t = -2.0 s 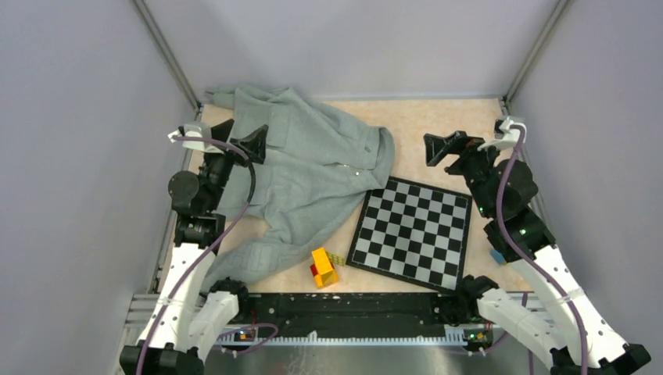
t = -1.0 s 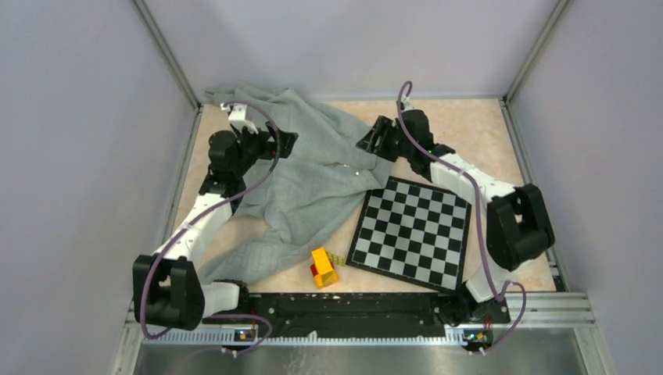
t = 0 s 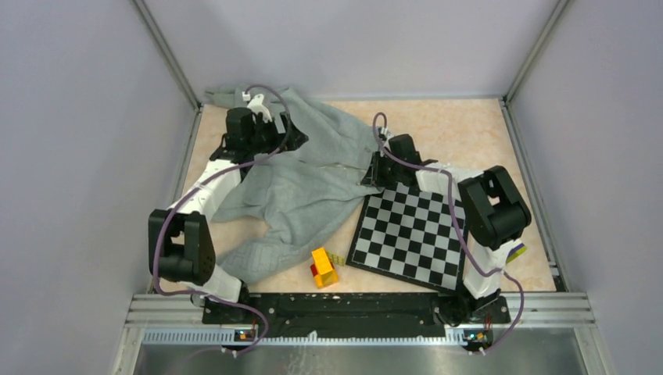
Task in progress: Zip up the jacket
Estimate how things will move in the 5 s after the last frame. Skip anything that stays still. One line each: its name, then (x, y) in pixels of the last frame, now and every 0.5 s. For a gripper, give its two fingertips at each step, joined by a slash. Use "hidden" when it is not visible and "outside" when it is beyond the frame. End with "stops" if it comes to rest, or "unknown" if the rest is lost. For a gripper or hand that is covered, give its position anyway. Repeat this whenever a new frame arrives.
robot's left gripper: (284, 141)/(305, 137) (244, 158)/(258, 140) (241, 164)/(259, 149) (230, 183)/(245, 163) (237, 200)/(249, 178) (217, 178)/(232, 157) (220, 152)/(232, 133) (225, 150)/(235, 141) (235, 147)/(235, 147) (242, 135)/(242, 135) (250, 124)/(250, 124)
robot's right gripper: (363, 182)/(365, 182) (345, 155)/(360, 151) (288, 165)/(304, 156) (285, 188)/(299, 176) (294, 195)/(307, 186) (301, 199)/(314, 192) (302, 165)/(316, 162) (299, 163)/(312, 159) (298, 164)/(312, 160) (284, 156)/(297, 152) (266, 150)/(275, 147)

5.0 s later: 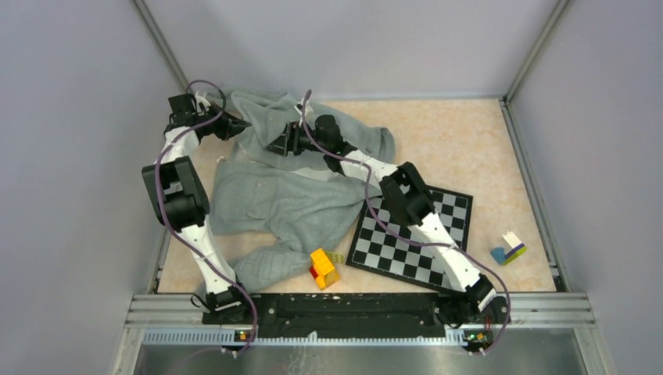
robot's left gripper: (250, 124)/(250, 124) (253, 124)/(253, 124) (253, 124)/(253, 124) (252, 128)/(254, 123) (251, 134)/(259, 126) (256, 135)/(256, 135) (255, 131)/(255, 131) (255, 129)/(255, 129) (255, 128)/(255, 128) (247, 133)/(254, 124) (258, 140)/(265, 135)
robot's right gripper: (264, 149)/(273, 146) (251, 143)/(262, 135) (244, 142)/(256, 132) (251, 136)/(251, 136) (253, 146)/(253, 146) (255, 149)/(256, 147) (254, 150)/(261, 145) (252, 140)/(259, 136) (254, 137)/(254, 136) (259, 144)/(259, 144) (260, 148)/(260, 148)

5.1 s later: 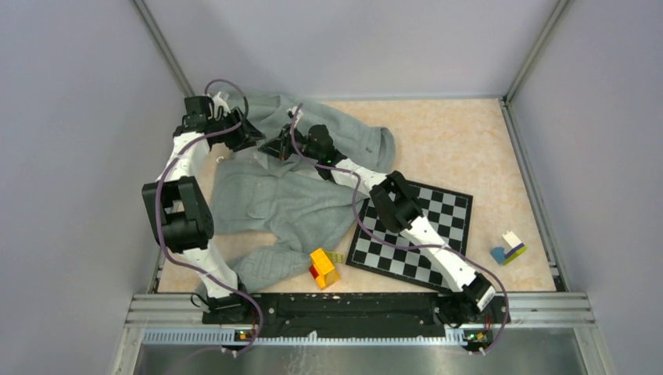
robot's left gripper: (256, 142)/(264, 136) (260, 143)/(261, 142) (258, 140)/(258, 140) (258, 136)/(258, 136) (257, 133)/(257, 133) (257, 132)/(257, 132) (254, 132)/(255, 130) (213, 153)/(230, 137) (216, 172)/(226, 163) (218, 168)/(226, 161) (227, 165)/(229, 163)
robot's right gripper: (260, 148)/(260, 148) (259, 149)/(259, 149) (256, 147)/(261, 142) (255, 144)/(259, 140) (255, 141)/(257, 139) (254, 140)/(257, 138) (255, 139)/(255, 139) (268, 132)/(268, 132) stops

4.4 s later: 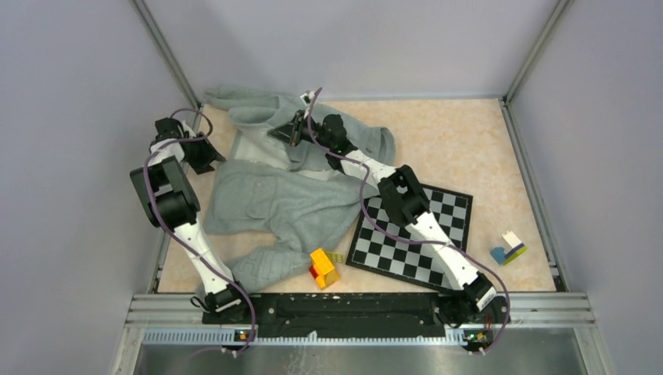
robot's left gripper: (215, 168)/(224, 160) (226, 165)/(228, 163) (228, 165)/(229, 162) (226, 159)/(228, 155) (228, 162)/(232, 156) (233, 166)/(234, 163) (232, 156)/(232, 156) (224, 154)/(230, 147) (260, 177)/(264, 174) (234, 182)/(249, 169) (235, 160)/(253, 152)

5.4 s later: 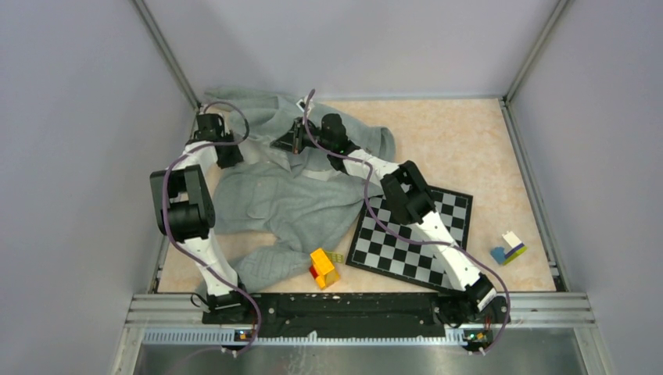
robot's left gripper: (236, 163)/(242, 160) (248, 166)/(248, 166) (259, 205)/(278, 197) (212, 170)/(227, 161) (213, 163)/(224, 157) (217, 168)/(227, 162) (220, 166)/(224, 163) (223, 163)/(223, 163) (220, 156)/(220, 156) (226, 165)/(231, 162) (209, 179)/(222, 171)

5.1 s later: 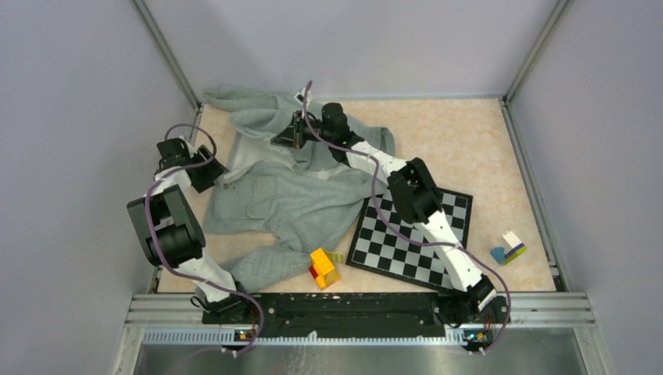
robot's left gripper: (216, 182)/(228, 170) (228, 158)/(235, 147) (204, 160)/(212, 153) (212, 170)/(225, 164) (215, 165)/(226, 161) (224, 163)/(224, 162) (228, 157)/(228, 157) (234, 155)/(234, 155) (247, 162)/(247, 162) (255, 163)/(255, 163) (257, 163)/(257, 163)

